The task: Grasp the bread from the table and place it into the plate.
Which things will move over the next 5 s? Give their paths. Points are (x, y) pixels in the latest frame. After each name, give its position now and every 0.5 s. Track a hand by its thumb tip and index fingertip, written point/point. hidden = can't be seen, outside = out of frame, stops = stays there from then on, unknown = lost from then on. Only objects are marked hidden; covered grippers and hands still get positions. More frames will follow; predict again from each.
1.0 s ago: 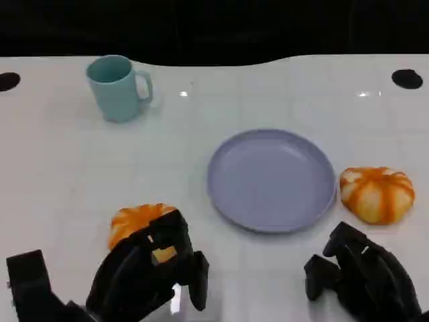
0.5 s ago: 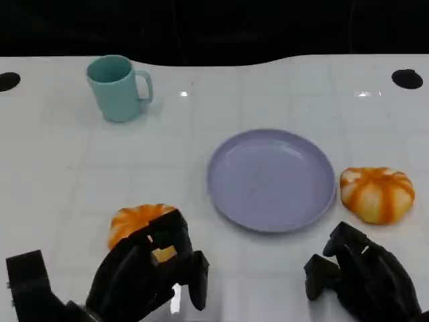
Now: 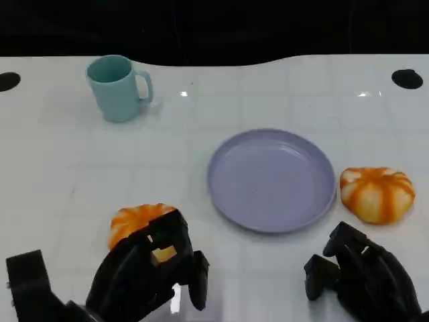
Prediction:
orange striped bread roll: (147, 237) (147, 237) (147, 237) (147, 237) (152, 231) (156, 210) (176, 160) (241, 150) (261, 164) (253, 185) (247, 187)
left robot hand: (200, 309)/(188, 256) (171, 295)/(182, 225) (141, 281)/(177, 193) (144, 276)/(168, 203) (145, 262)/(171, 208) (154, 233)/(168, 190) (186, 183)/(187, 134) (239, 173)/(255, 126) (245, 189)/(276, 139) (244, 203)/(278, 134) (250, 208)/(272, 135)

